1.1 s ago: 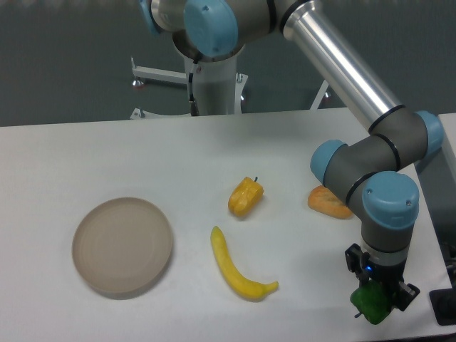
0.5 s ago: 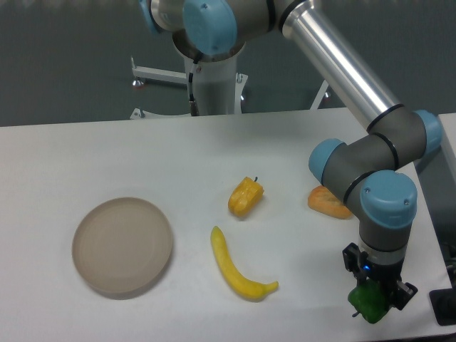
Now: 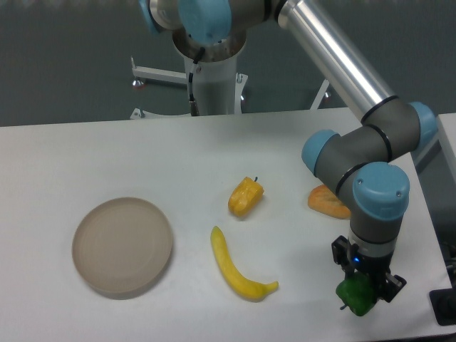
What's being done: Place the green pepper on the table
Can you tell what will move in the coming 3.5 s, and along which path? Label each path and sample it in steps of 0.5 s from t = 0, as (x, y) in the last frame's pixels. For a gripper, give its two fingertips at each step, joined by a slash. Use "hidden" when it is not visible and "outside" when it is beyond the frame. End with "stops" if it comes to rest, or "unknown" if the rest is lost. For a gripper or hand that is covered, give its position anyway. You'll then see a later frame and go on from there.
green pepper: (357, 294) (333, 259) (297, 234) (269, 247) (262, 252) stops
gripper: (369, 296)/(356, 286) (343, 258)/(331, 248) (306, 233)/(295, 224) (273, 248)/(260, 241) (272, 253)/(260, 244) (270, 252)/(258, 243) (284, 258)/(252, 235) (310, 277)/(273, 253)

